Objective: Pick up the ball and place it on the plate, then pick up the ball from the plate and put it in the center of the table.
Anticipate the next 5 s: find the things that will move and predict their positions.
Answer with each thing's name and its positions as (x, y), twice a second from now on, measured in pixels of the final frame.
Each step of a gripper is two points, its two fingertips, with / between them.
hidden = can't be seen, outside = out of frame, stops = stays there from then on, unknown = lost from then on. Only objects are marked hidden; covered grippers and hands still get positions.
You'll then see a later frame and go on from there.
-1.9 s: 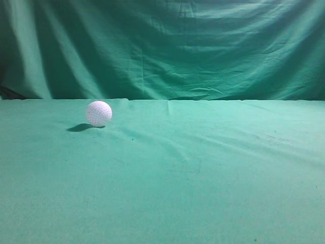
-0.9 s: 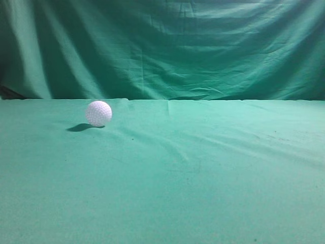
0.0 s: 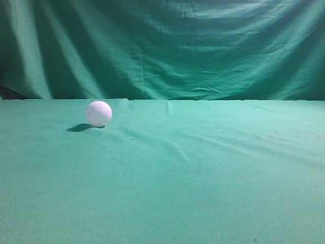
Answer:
white dimpled ball: (99, 113) (99, 113) (99, 113) (99, 113) (99, 113) (98, 113) (98, 113) (92, 88) hidden hidden hidden
left gripper: outside outside (21, 12)/(26, 10) (60, 54)/(75, 52) (87, 94)/(114, 93) (87, 111)/(118, 112) (89, 120)/(112, 121) (85, 99)/(107, 98) outside outside outside

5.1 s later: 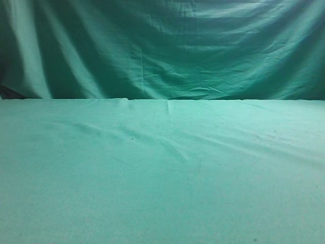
white dimpled ball: hidden hidden (35, 144) (121, 161) (251, 182) (324, 182) hidden hidden hidden hidden hidden

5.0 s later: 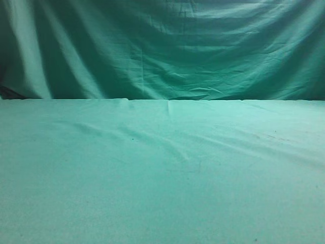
white dimpled ball: hidden hidden hidden hidden (128, 32) (81, 86) (81, 110) (75, 115) (67, 118) (61, 120) (59, 121)
right gripper: outside outside outside (249, 74)/(263, 70) (112, 33)/(142, 34) (64, 91)/(93, 88) (64, 113)/(95, 105) (58, 108)/(98, 99) outside outside outside

